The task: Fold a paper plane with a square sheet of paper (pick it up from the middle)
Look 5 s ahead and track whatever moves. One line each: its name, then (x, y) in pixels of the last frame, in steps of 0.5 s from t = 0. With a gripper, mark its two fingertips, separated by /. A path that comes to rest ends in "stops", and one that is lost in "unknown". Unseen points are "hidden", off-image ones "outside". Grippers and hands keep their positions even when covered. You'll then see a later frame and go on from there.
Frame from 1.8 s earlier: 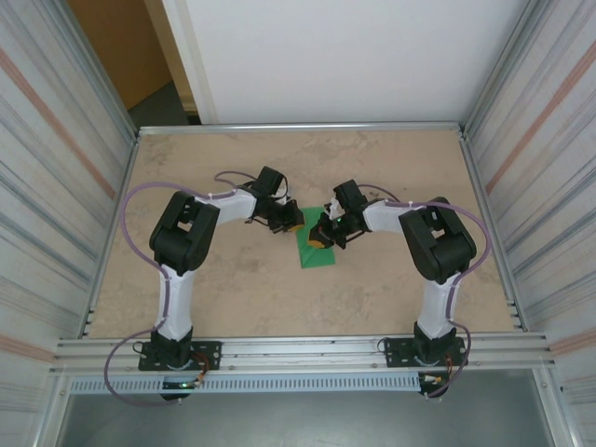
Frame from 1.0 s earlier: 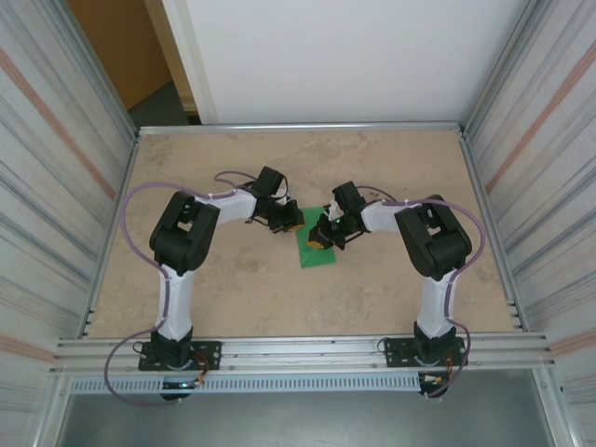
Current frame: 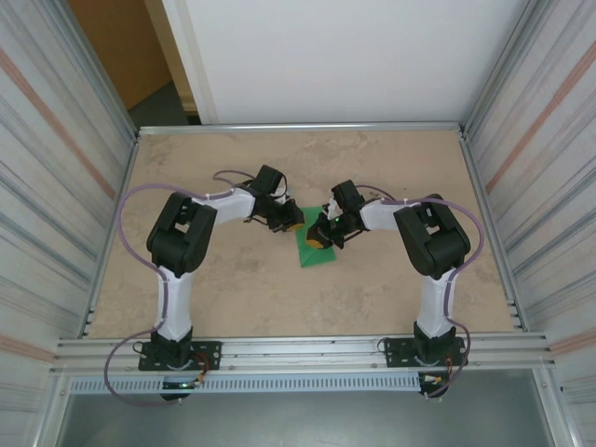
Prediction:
robot's left gripper: (301, 226)/(304, 224) (283, 214)/(288, 211) (294, 226)/(294, 225) (302, 240)/(303, 240) (299, 241)/(299, 241) (299, 241)/(299, 241) (299, 241)/(299, 241) (314, 245)/(314, 245) (315, 253)/(315, 253) (313, 257)/(313, 257) (311, 259)/(311, 259)

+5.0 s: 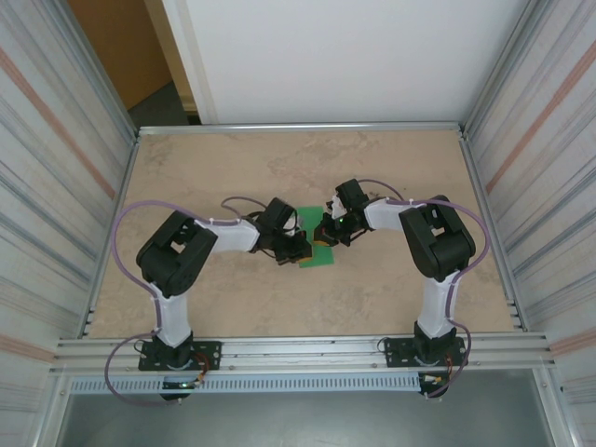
robot's left gripper: (311, 259)/(311, 259) (299, 272)/(299, 272) (309, 252)/(309, 252) (306, 261)/(306, 261) (306, 261)/(306, 261) (306, 262)/(306, 262) (306, 262)/(306, 262) (308, 245)/(311, 243) (303, 242)/(306, 240) stops
robot's right gripper: (314, 242)/(314, 242) (315, 243)/(315, 243) (314, 242)/(314, 242) (315, 241)/(315, 241) (311, 247)/(311, 247) (316, 245)/(316, 245) (336, 220)/(336, 221) (325, 235)/(333, 240) (320, 241)/(327, 245) (318, 239)/(325, 243) (314, 240)/(319, 243)

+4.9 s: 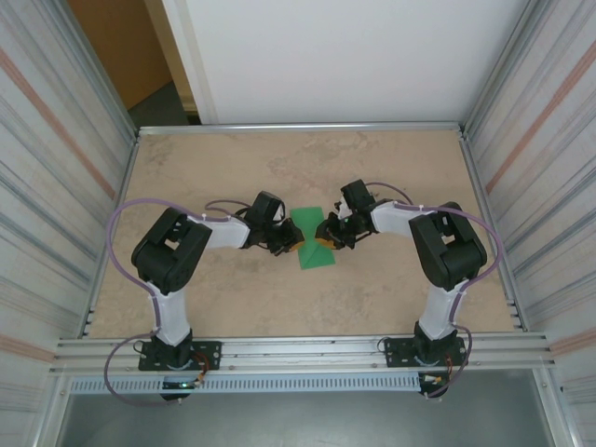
green sheet of paper: (312, 238) (312, 238) (312, 237) (311, 237) (310, 236) (311, 214) (312, 185) (308, 180) (312, 180) (296, 197) (282, 201)
robot's left gripper: (303, 244)/(304, 242) (302, 244)/(304, 243) (303, 244)/(304, 243) (303, 244)/(304, 243) (303, 242)/(304, 240) (282, 227)/(290, 219) (290, 213)/(300, 200) (304, 204)/(309, 196) (306, 200)/(307, 199) (293, 215)/(294, 215) (269, 226)/(269, 226)
robot's right gripper: (315, 239)/(320, 243) (315, 240)/(320, 244) (315, 242)/(320, 245) (313, 241)/(316, 244) (312, 242)/(314, 243) (312, 226)/(312, 227) (315, 187)/(316, 187) (312, 181)/(312, 182) (313, 184)/(315, 187) (350, 191)/(361, 203) (368, 209)/(384, 220)

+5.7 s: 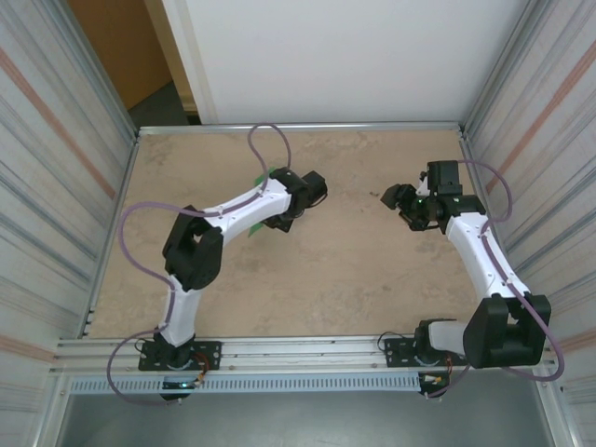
green sheet of paper: (265, 200) (278, 223) (278, 223) (278, 223) (279, 224) (289, 234) (302, 245) stops
robot's left gripper: (263, 219)/(263, 219) (287, 237)/(303, 240) (245, 225)/(266, 216) (225, 236)/(249, 220) (228, 236)/(252, 221) (245, 239)/(268, 225) (269, 248)/(290, 235) (279, 262)/(294, 253) (284, 267)/(294, 261) (285, 269)/(294, 264) (292, 265)/(299, 260)
robot's right gripper: (385, 201)/(399, 213) (383, 202)/(397, 215) (314, 215)/(326, 219) (277, 229)/(286, 231) (277, 236)/(287, 238) (302, 257)/(312, 255) (305, 228)/(314, 231) (305, 239)/(311, 241) (310, 245)/(314, 247) stops

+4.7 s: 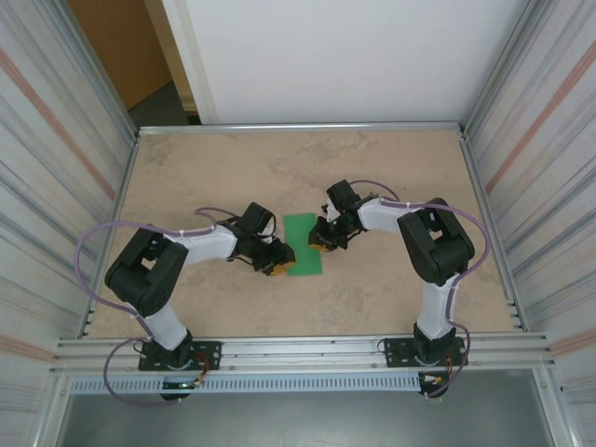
robot's left gripper: (287, 269)/(295, 264) (293, 263)/(299, 259) (292, 252)/(296, 248) (294, 250)/(295, 248) (295, 249)/(295, 248) (296, 247)/(296, 247) (298, 244)/(298, 244) (298, 244)/(298, 244) (291, 246)/(296, 241) (286, 224)/(291, 219) (296, 234)/(298, 232)
robot's right gripper: (309, 245)/(313, 247) (310, 245)/(313, 247) (310, 245)/(314, 247) (308, 243)/(315, 246) (314, 217)/(331, 220) (305, 248)/(323, 236) (295, 268)/(308, 251) (302, 261)/(310, 250) (307, 255)/(307, 255) (299, 263)/(299, 263) (299, 266)/(299, 266)

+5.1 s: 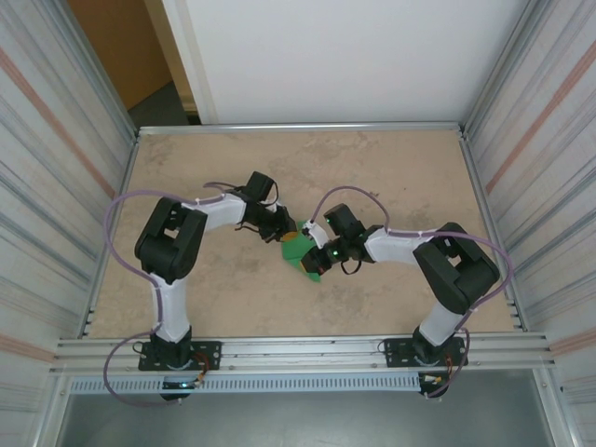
robot's left gripper: (295, 236)/(297, 235) (295, 239)/(297, 238) (297, 239)/(298, 238) (297, 239)/(298, 238) (297, 239)/(298, 238) (297, 239)/(298, 238) (297, 239)/(299, 238) (297, 239)/(299, 238) (296, 233)/(300, 230) (294, 248)/(297, 246) (304, 254)/(305, 254)
robot's right gripper: (300, 265)/(300, 265) (304, 257)/(304, 257) (308, 256)/(308, 256) stops

